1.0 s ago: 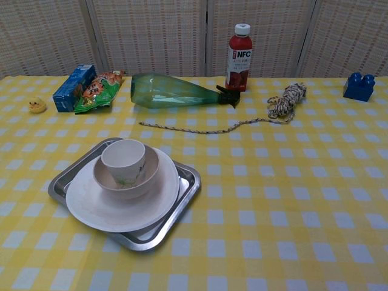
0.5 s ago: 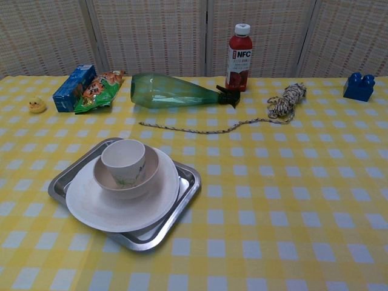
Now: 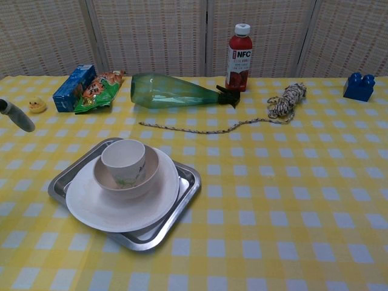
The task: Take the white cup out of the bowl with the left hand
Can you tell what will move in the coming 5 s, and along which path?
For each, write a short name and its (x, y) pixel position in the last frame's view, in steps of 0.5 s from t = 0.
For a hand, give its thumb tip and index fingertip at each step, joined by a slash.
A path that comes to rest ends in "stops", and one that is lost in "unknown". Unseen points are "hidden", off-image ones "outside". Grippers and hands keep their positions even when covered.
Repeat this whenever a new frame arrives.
white paper cup: (124, 163) (124, 163) (124, 163) (124, 163) (124, 163) (125, 162) (126, 158) (130, 135) (150, 124) (171, 126) (182, 137)
left robot hand: (0, 184)/(32, 130) (62, 181)/(96, 138) (88, 180)/(116, 145) (102, 180)/(121, 154) (112, 174)/(122, 160) (112, 173)/(118, 162) (113, 169)/(114, 163) (116, 147)/(116, 141) (138, 133)/(139, 128) (162, 134)/(162, 129) (172, 140)/(176, 135)

